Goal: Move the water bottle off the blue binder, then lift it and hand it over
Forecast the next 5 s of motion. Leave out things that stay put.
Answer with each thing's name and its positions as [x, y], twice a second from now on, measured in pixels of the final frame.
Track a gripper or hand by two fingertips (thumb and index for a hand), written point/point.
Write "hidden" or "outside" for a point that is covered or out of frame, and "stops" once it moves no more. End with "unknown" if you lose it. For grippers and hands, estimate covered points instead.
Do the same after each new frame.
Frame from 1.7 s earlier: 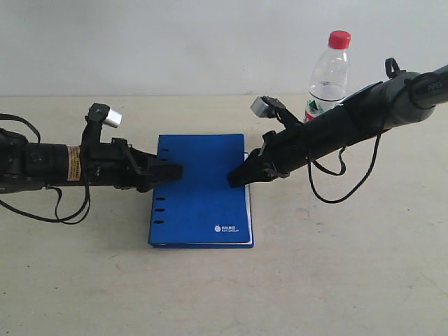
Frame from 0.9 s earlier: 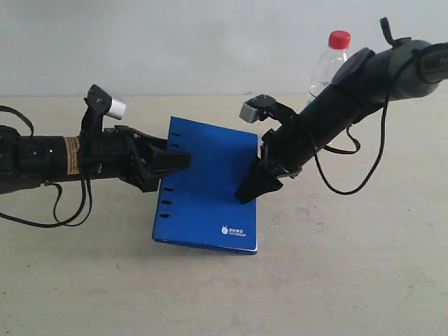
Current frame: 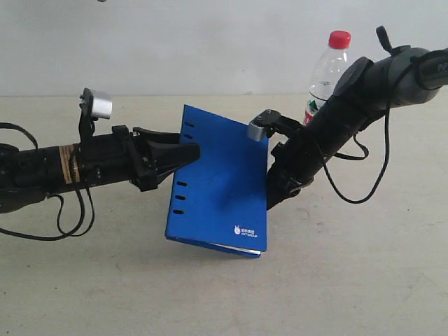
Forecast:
blue binder: [221, 181] [221, 184] [221, 187] [217, 191] [186, 168] [135, 124] [99, 116] [102, 81] [116, 49] [113, 74] [108, 83]
human hand: outside outside outside [80, 7]/[106, 11] [80, 13]/[103, 16] [91, 34]/[105, 23] [139, 76]/[132, 41] [139, 29]/[137, 3] outside [128, 10]/[137, 1] outside
robot's left gripper: [194, 149]/[205, 161] [194, 171]/[206, 177] [208, 176]/[219, 171] [203, 178]/[213, 178] [167, 150]/[178, 155] [115, 129]/[127, 136] [80, 117]/[94, 126] [47, 92]/[80, 109] outside outside outside
robot's right gripper: [255, 204]/[255, 204] [261, 209]/[261, 209] [255, 199]/[255, 199] [253, 194]/[253, 194] [248, 194]/[248, 194] [239, 144]/[239, 144] [287, 46]/[287, 46] outside outside outside outside

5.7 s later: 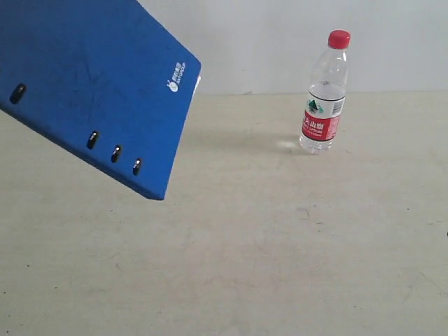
blue binder: [88, 73] [136, 94] [146, 104] [152, 108] [190, 117] [208, 120] [196, 119] [188, 133] [180, 131] [153, 122] [133, 112]
human hand: outside [158, 31]/[167, 11] [149, 35]/[158, 12] [153, 40]/[159, 13] [188, 49]/[189, 21] [209, 57]/[208, 27] [198, 61]/[197, 32] [192, 78]/[192, 49] [183, 76]/[184, 47] [155, 67]/[158, 39] [133, 54]/[139, 28]

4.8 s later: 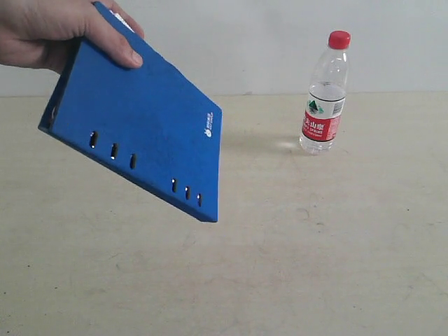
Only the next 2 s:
blue binder: [137, 116] [128, 105] [130, 110] [151, 140] [167, 164]
human hand: [139, 62]/[143, 35] [125, 42]/[133, 17] [127, 45]/[136, 20] [151, 82]/[159, 54] [171, 113]/[176, 82]

